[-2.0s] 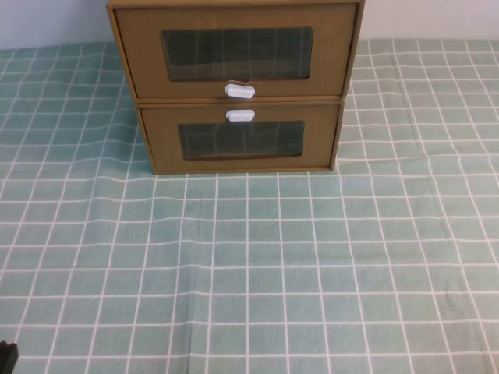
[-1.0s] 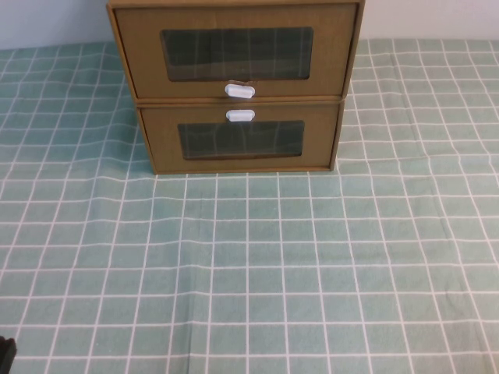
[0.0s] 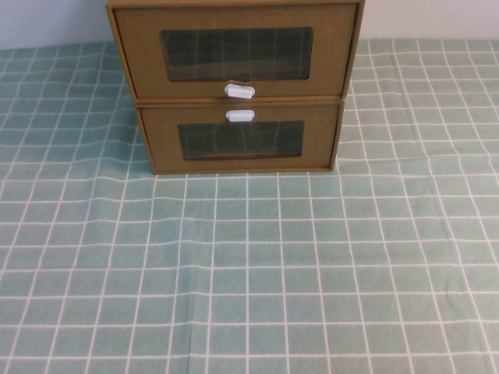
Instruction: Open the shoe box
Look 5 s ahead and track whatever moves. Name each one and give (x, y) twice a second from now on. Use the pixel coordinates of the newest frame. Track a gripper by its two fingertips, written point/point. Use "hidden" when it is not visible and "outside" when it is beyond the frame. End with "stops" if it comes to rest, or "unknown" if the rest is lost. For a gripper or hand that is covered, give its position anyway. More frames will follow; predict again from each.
brown cardboard shoe box drawer with window and white handle: (238, 52) (238, 52) (238, 52) (238, 52) (238, 53) (238, 57) (238, 61) stops
right gripper: outside outside outside outside outside outside outside (263, 145)/(263, 189) (252, 128)/(252, 165) (242, 112)/(242, 140) (240, 100)/(240, 125)

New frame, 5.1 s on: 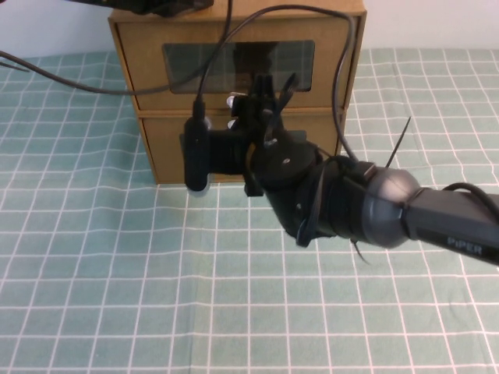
brown cardboard shoe box drawer with window and white handle: (239, 63) (239, 63) (240, 63) (241, 62) (238, 62) (235, 62) (235, 64) (237, 64) (239, 65) (235, 72) (229, 86)
right gripper: (240, 98)/(240, 122) (241, 91)/(241, 110) (242, 92)/(242, 107) (243, 93)/(243, 104) (223, 125)/(223, 138) (203, 157)/(203, 171) (232, 107)/(232, 121) (239, 97)/(239, 110) (240, 97)/(240, 109) (238, 105)/(238, 117) (233, 149)/(233, 161)

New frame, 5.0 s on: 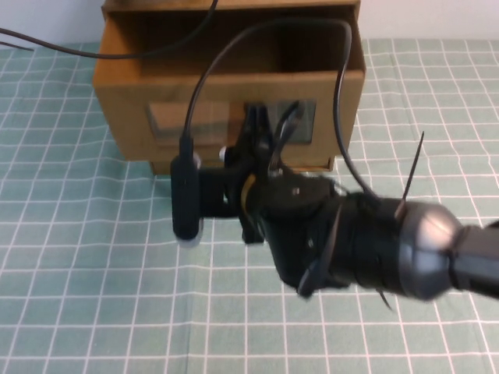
brown cardboard shoe box drawer with window and white handle: (229, 86) (227, 103) (226, 107) stops
right gripper: (233, 149)/(233, 161) (231, 190)/(231, 202) (230, 199)/(230, 211) (228, 194)/(225, 217) (250, 134)/(247, 219) (363, 51)/(402, 189) outside outside outside outside outside

